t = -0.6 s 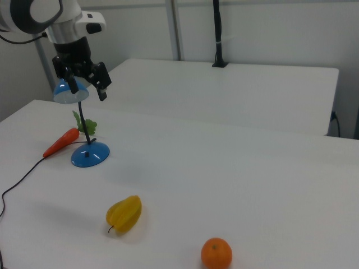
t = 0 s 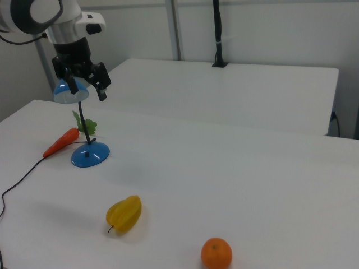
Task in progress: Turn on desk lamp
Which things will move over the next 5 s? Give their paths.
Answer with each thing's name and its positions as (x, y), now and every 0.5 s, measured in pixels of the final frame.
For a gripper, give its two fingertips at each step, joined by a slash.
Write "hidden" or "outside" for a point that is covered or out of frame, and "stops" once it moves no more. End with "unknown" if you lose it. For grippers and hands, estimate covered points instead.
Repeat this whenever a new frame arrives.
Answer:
gripper: (103, 99)/(78, 93) (103, 99)/(78, 93) (102, 103)/(79, 98) (90, 106)/(83, 104) (82, 109)/(82, 109) (81, 110)/(81, 110) (79, 117)/(78, 117) (84, 125)/(83, 125) (86, 139)/(85, 139) (85, 147)/(85, 147) (86, 146)/(85, 146)

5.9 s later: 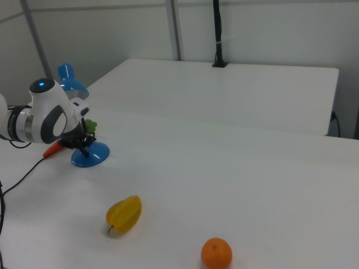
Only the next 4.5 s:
gripper: (85, 152)/(85, 152) (86, 152)/(85, 152) (86, 151)/(86, 151) (86, 151)/(86, 151) (85, 152)/(84, 152) (77, 152)/(77, 152) (66, 146)/(63, 146) (61, 133)/(38, 130) (70, 113)/(47, 106) (93, 104)/(69, 97)

